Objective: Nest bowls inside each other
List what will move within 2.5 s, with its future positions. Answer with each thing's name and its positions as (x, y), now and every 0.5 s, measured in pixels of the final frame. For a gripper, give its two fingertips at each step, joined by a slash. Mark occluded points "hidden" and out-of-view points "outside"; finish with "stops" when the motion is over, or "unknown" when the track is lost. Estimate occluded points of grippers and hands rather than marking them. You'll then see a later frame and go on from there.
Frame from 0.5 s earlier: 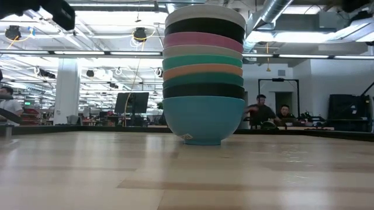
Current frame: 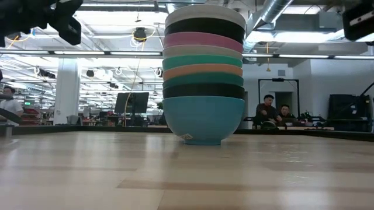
robot's left gripper: outside (85, 17)/(77, 10) (90, 29)/(84, 23) (94, 39)/(88, 34) (96, 41)/(91, 37) (97, 48)/(92, 44)
robot's right gripper: outside outside (343, 14)/(328, 24) (314, 34)/(305, 40) (297, 52)/(291, 55) (296, 53)/(291, 57)

